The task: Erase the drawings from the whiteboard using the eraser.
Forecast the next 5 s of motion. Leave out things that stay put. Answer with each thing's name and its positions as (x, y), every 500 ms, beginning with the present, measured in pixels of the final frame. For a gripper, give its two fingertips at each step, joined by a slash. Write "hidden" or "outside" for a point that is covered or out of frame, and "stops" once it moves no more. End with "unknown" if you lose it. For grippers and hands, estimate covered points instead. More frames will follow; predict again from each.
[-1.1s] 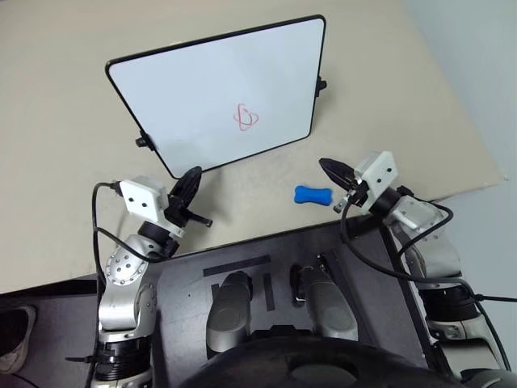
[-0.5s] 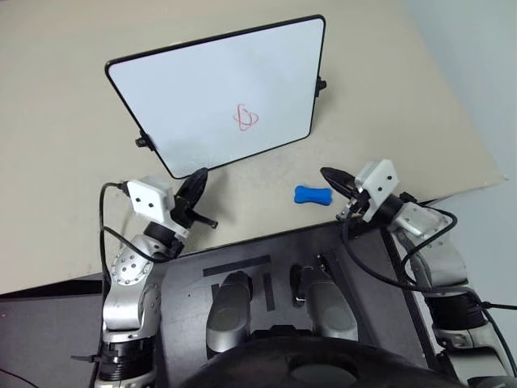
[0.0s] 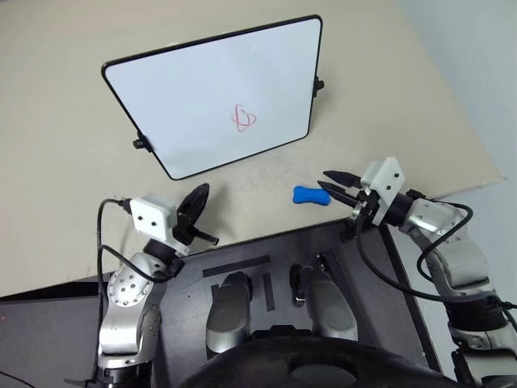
blue bone-shaped eraser: (312, 196) (313, 194) (314, 188) (304, 170) (267, 119) (255, 121) (251, 113) (249, 100) (254, 119) (246, 116) (235, 116)
left gripper: (206, 183)/(208, 185) (220, 184)/(223, 186) (222, 179)/(225, 181) (223, 176)/(225, 177) (224, 177)/(227, 179) (222, 177)/(225, 179) (222, 177)/(225, 178) (223, 176)/(225, 178) (225, 170)/(227, 171) (227, 161)/(229, 162) (227, 159)/(229, 161)
right gripper: (323, 172)/(317, 182) (311, 186)/(302, 206) (311, 182)/(304, 199) (300, 168)/(297, 175) (266, 118)/(262, 125) (253, 121)/(251, 127) (249, 113)/(247, 119) (247, 101)/(245, 108) (253, 118)/(251, 124) (244, 116)/(243, 123) (233, 116)/(233, 124)

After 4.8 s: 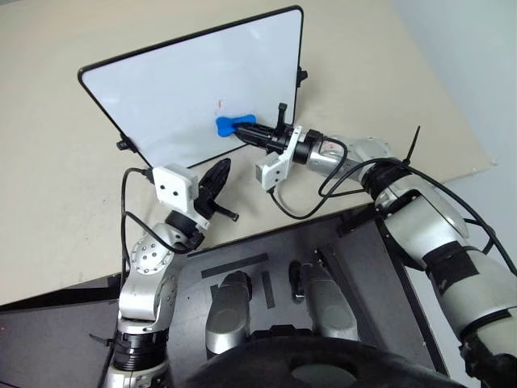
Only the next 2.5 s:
blue bone-shaped eraser: (235, 124) (235, 103) (230, 121) (269, 145) (293, 165) (308, 177)
left gripper: (228, 158)/(230, 160) (225, 161)/(228, 162) (225, 162)/(228, 163) (223, 168)/(225, 170) (220, 167)/(223, 168) (219, 162)/(221, 163)
right gripper: (233, 124)/(233, 132) (233, 104)/(233, 112) (228, 121)/(229, 129) (268, 145)/(264, 151) (294, 144)/(285, 164) (316, 137)/(300, 169)

